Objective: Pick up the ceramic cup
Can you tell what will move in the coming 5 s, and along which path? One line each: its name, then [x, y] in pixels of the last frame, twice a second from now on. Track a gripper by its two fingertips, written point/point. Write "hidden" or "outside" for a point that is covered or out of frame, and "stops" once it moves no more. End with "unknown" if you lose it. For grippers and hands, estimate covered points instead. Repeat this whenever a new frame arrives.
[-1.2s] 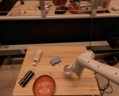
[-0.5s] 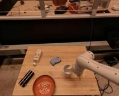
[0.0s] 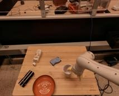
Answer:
white ceramic cup: [68, 71] [68, 71] [68, 71] [68, 71] [68, 71] [68, 72] [70, 74] stops
robot's right gripper: [79, 80]/[67, 72] [80, 81]/[68, 72] [80, 81]/[68, 72] [80, 82]/[68, 73] [79, 82]/[68, 73] [77, 81]/[70, 75] [75, 79]/[72, 77] [74, 78]/[73, 77] [74, 78]/[73, 77] stops

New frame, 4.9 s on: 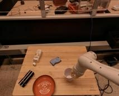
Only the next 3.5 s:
white ceramic cup: [69, 75] [70, 74] [70, 74] [70, 74] [70, 74] [70, 74] [71, 73] [71, 73]
robot's right gripper: [74, 77]/[73, 76] [74, 77]/[73, 76] [74, 77]/[73, 76] [74, 77]/[73, 76] [75, 77]/[73, 76] [75, 77]/[74, 76] [76, 76]/[74, 75] [76, 76]/[75, 75]

